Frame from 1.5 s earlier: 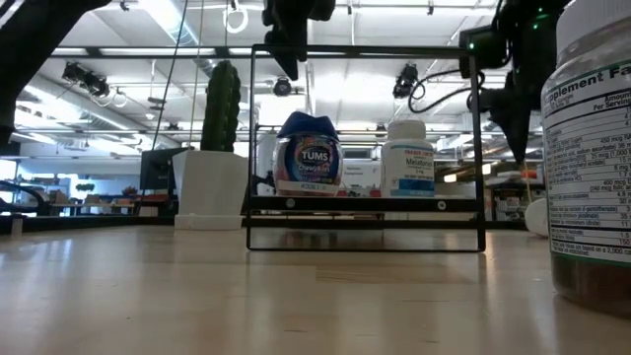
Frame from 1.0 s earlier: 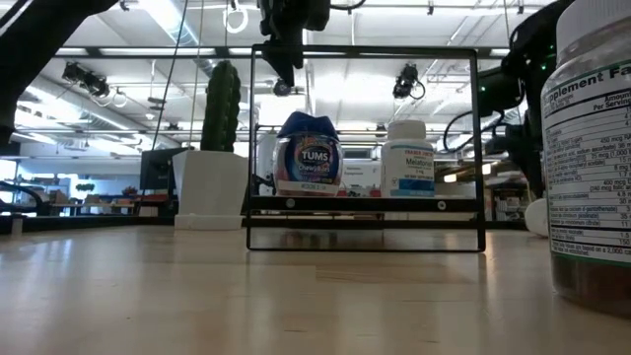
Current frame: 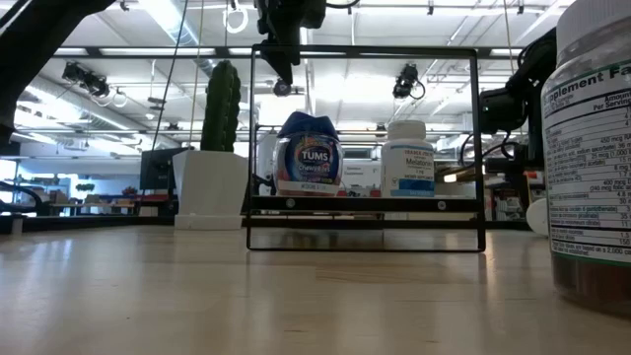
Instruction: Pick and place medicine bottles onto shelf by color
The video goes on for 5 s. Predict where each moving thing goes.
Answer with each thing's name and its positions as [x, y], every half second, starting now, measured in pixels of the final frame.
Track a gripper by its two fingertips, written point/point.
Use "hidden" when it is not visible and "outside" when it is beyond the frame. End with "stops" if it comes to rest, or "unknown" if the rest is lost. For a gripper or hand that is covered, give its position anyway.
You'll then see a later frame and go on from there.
white medicine bottle: [549, 217] [536, 207] [523, 197] [510, 187] [470, 151] [471, 160] [497, 190] [497, 204] [481, 209] [470, 218] [462, 215]
robot's left gripper: [290, 84]/[296, 65] [289, 84]/[297, 65] [289, 84]/[297, 65] [289, 84]/[297, 65] [288, 83]/[301, 63] [293, 75]/[307, 54] [321, 64]/[338, 47] [325, 63]/[342, 49] [319, 65]/[336, 51] [311, 66]/[325, 52] [305, 68]/[317, 54]
robot's right gripper: [532, 219]/[580, 221] [531, 219]/[573, 221] [535, 219]/[567, 220] [481, 178]/[504, 181] [433, 114]/[452, 113] [456, 137]/[477, 137] [480, 157]/[500, 157] [487, 180]/[507, 179] [465, 172]/[490, 175] [450, 172]/[481, 184] [462, 198]/[505, 214]

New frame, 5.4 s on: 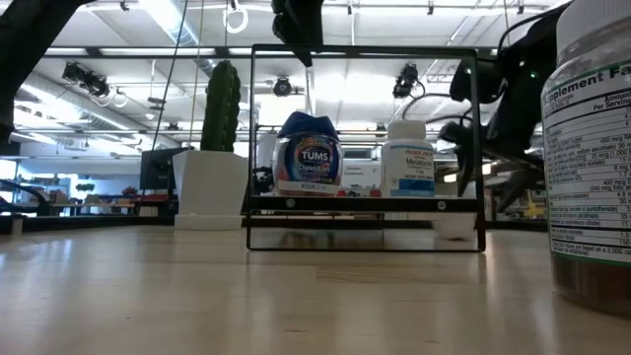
white medicine bottle: [456, 212] [461, 213] [472, 216] [491, 218] [504, 217] [489, 192] [460, 151] [483, 179] [490, 203] [458, 209] [414, 212]
robot's left gripper: [309, 67]/[319, 53] [312, 66]/[324, 51] [307, 67]/[319, 53] [303, 68]/[318, 54] [302, 69]/[319, 53] [301, 69]/[320, 53] [322, 72]/[343, 61] [336, 130]/[359, 126] [332, 146]/[355, 145] [328, 148]/[351, 147] [317, 125]/[339, 118]
robot's right gripper: [459, 195]/[498, 210] [452, 191]/[492, 205] [438, 213]/[474, 228] [457, 222]/[491, 232] [467, 226]/[489, 231] [430, 156]/[447, 160] [442, 132]/[460, 134] [461, 164]/[478, 164] [465, 184]/[485, 185] [454, 178]/[482, 181] [419, 120]/[448, 127]

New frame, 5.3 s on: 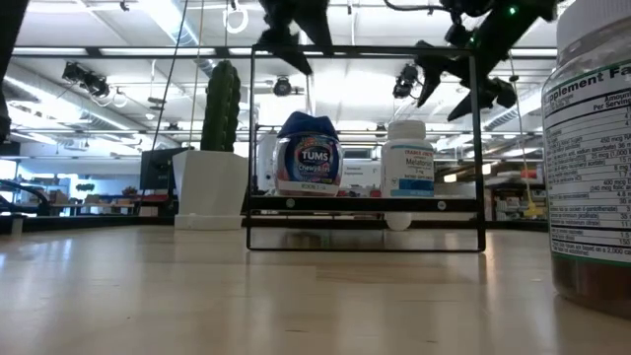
white medicine bottle: [398, 213] [399, 213] [398, 213] [399, 213] [403, 212] [402, 212] [403, 212] [403, 212] [403, 212] [406, 211] [412, 206]
robot's left gripper: [311, 74]/[332, 57] [307, 51]/[326, 24] [289, 55]/[306, 30] [286, 60]/[306, 36] [285, 59]/[307, 34] [279, 62]/[301, 39] stops
robot's right gripper: [419, 109]/[449, 121] [398, 163]/[426, 176] [398, 197]/[426, 207] [396, 209]/[424, 219] [398, 209]/[426, 217] [399, 215]/[423, 221] [400, 216]/[424, 222] [415, 220]/[427, 222] [399, 199]/[427, 206] [398, 219]/[426, 225] [416, 214]/[435, 217]

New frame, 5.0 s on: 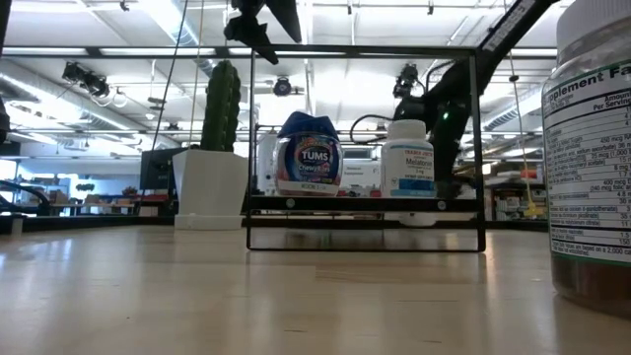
white medicine bottle: [412, 206] [421, 114] [404, 67] [392, 46] [390, 42] [383, 52] [375, 61] [373, 64] [373, 63] [373, 63] [381, 73]
robot's left gripper: [277, 64]/[299, 43] [317, 44]/[322, 44] [371, 26]/[369, 35] [388, 43]/[380, 61] [390, 44]/[384, 59] [378, 59]/[380, 64] [367, 74]/[375, 69] [365, 76]/[377, 68] [366, 75]/[378, 67] [366, 75]/[378, 67] [357, 84]/[373, 73]
robot's right gripper: [416, 214]/[435, 217] [418, 99]/[435, 118] [403, 43]/[415, 69] [393, 22]/[404, 50] [391, 20]/[402, 48] [386, 28]/[397, 60] [389, 28]/[399, 61] [386, 36]/[396, 67] [381, 43]/[392, 72] [379, 41]/[388, 63] [383, 49]/[392, 70]

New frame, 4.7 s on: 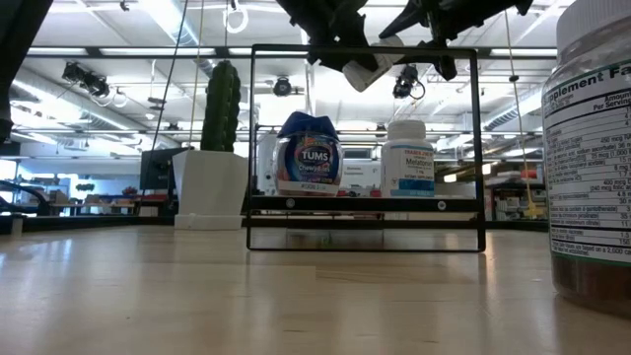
white medicine bottle: [373, 63] [387, 80] [389, 103] [384, 130] [383, 151] [382, 163] [378, 167] stops
robot's left gripper: [366, 75]/[378, 67] [341, 88]/[355, 79] [288, 68]/[304, 59] [262, 50]/[279, 37] [254, 44]/[273, 28] [252, 45]/[270, 29] [251, 44]/[269, 28] [242, 49]/[259, 34] [214, 45]/[216, 16] [169, 17]/outside [36, 53]/outside
robot's right gripper: [379, 41]/[388, 63] [387, 53]/[395, 74] [383, 77]/[391, 95] [384, 121]/[390, 131] [372, 127]/[379, 136] [380, 144]/[389, 153] [370, 141]/[382, 151] [370, 137]/[388, 150] [369, 84]/[390, 104] outside/[407, 24] outside

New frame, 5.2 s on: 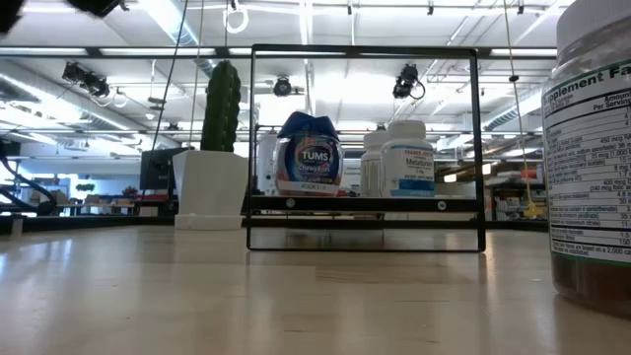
orange pill bottle: hidden hidden hidden hidden hidden hidden [6, 157] [140, 119] [239, 109] [278, 132] hidden
robot's left gripper: outside outside outside outside outside outside outside [144, 94]/[158, 78] [236, 101]/[247, 92] [282, 130]/[290, 124] [291, 159]/[298, 155]
robot's right gripper: outside outside outside outside outside outside outside outside outside/[451, 3] outside/[453, 14] outside/[455, 14]

